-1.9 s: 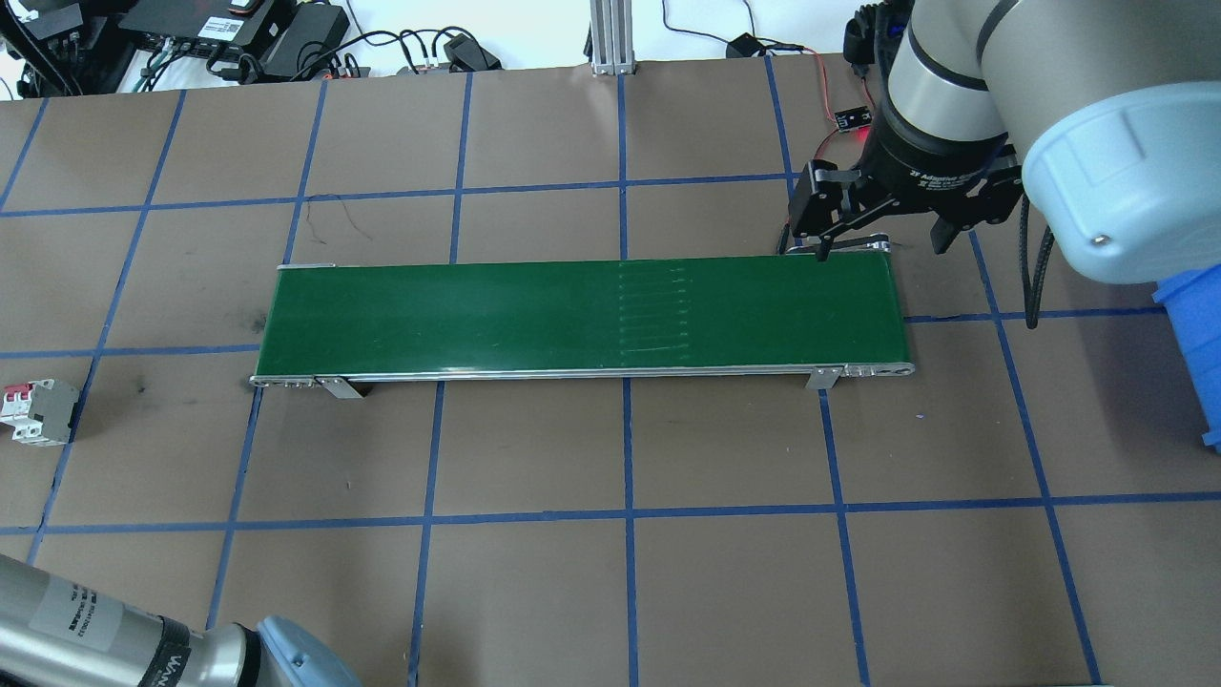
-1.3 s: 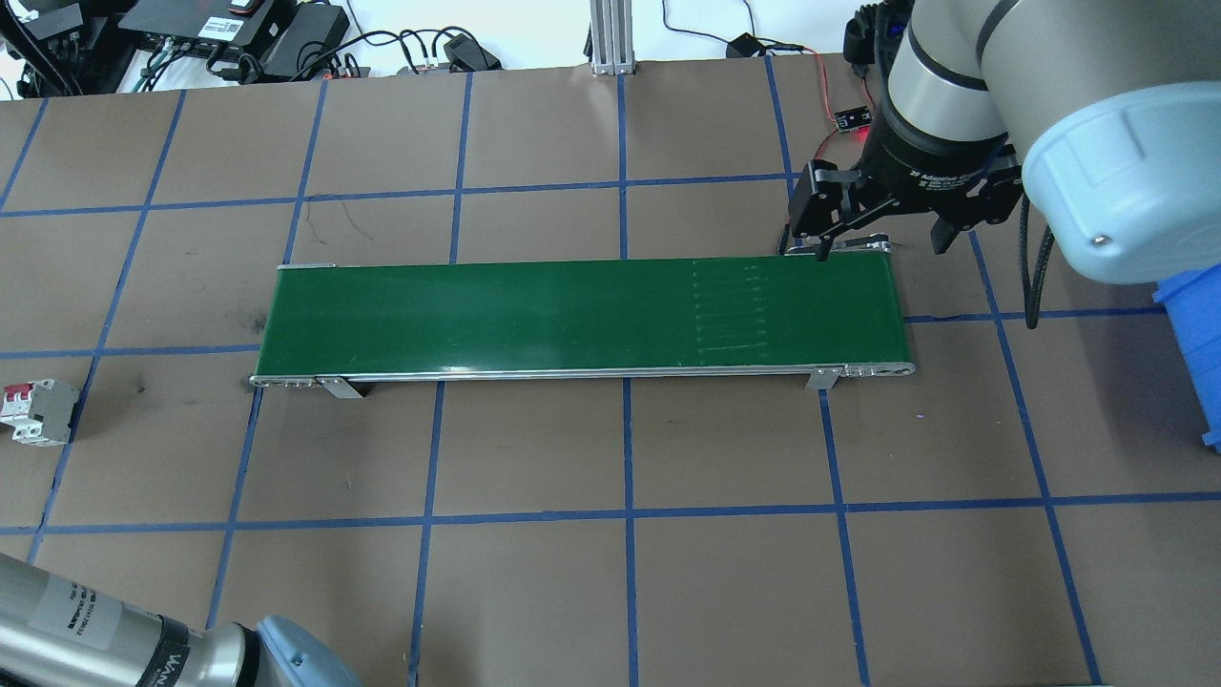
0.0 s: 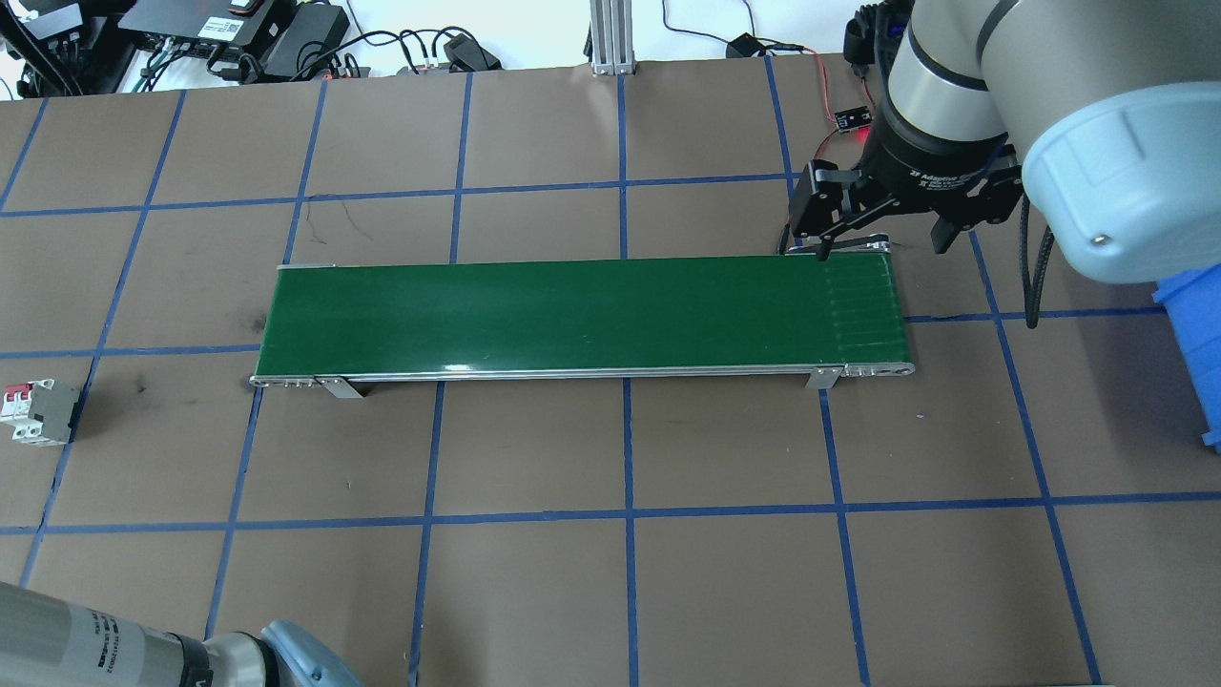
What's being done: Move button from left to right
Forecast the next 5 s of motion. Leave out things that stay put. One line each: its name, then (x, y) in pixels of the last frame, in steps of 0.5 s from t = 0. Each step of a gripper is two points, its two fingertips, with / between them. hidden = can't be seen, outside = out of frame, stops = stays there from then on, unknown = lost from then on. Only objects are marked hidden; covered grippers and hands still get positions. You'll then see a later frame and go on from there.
green push button with white body: hidden hidden hidden (48, 232) (149, 231) (222, 239) (259, 266) (298, 307) (320, 301) (334, 289) (341, 294)
robot's left gripper: outside outside outside (46, 239)/(56, 236) (171, 253)/(179, 249) (231, 255)/(240, 247) (268, 286)/(275, 275) (301, 325)/(304, 313) (325, 317)/(329, 298) (339, 307)/(342, 285) (343, 312)/(347, 285)

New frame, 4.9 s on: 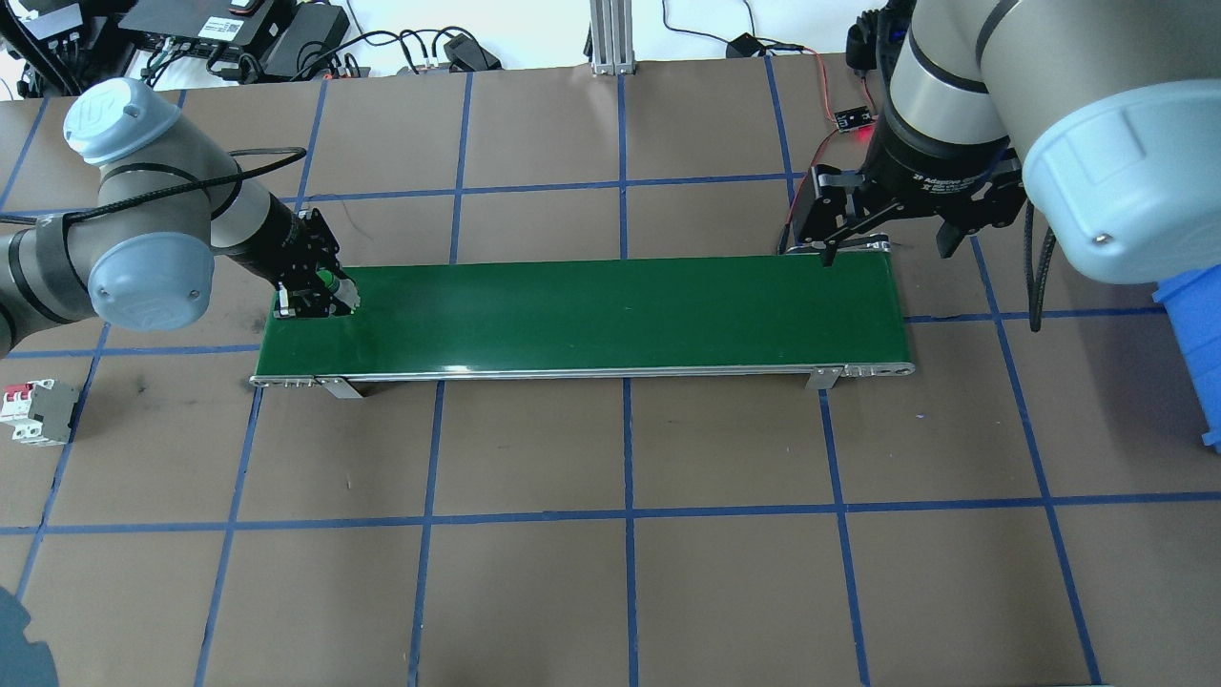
green push button with white body: (340, 292) (345, 298) (386, 298) (436, 298) (493, 296) (548, 294) (599, 294) (652, 292) (707, 290) (756, 291) (810, 282)
robot's left gripper: (343, 311)/(346, 285) (339, 326)/(347, 272) (337, 334)/(348, 271) (336, 336)/(347, 273) (320, 326)/(343, 260) (284, 318)/(334, 262) (223, 284)/(296, 241) (191, 218)/(289, 187) (171, 191)/(290, 162) (164, 191)/(285, 163) (157, 187)/(281, 160)
robot's right gripper: (826, 256)/(940, 248) (826, 255)/(940, 248) (826, 255)/(940, 248) (825, 256)/(939, 248) (822, 256)/(933, 246) (787, 230)/(882, 220) (760, 239)/(843, 232) (722, 242)/(801, 250) (696, 247)/(762, 259) (730, 286)/(753, 286) (790, 293)/(790, 293)

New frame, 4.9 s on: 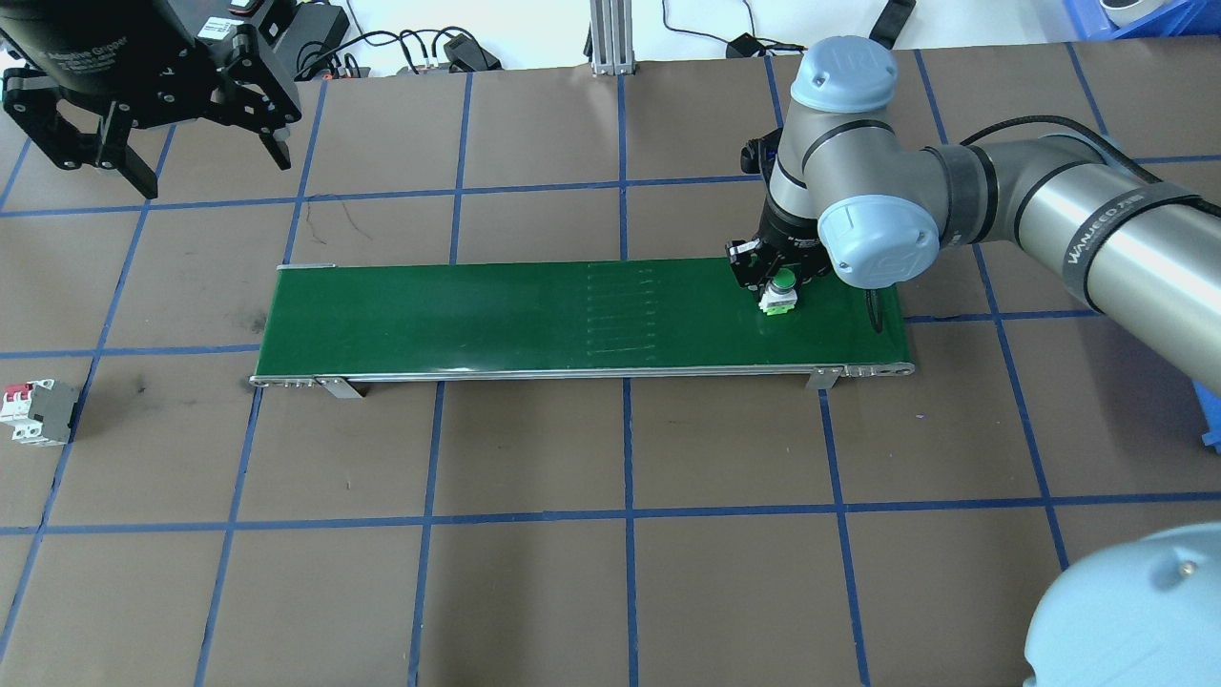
green push button with white body: (778, 292) (890, 257) (1105, 227) hidden hidden hidden hidden hidden hidden hidden hidden
robot's left gripper: (158, 189)/(282, 161) (158, 186)/(283, 164) (155, 185)/(281, 165) (213, 187)/(335, 172) (252, 193)/(368, 176) stops
robot's right gripper: (771, 296)/(771, 296) (886, 258)/(886, 258) (1115, 231)/(1115, 231) outside outside outside outside outside outside (1041, 206)/(1133, 175) (825, 212)/(927, 190)

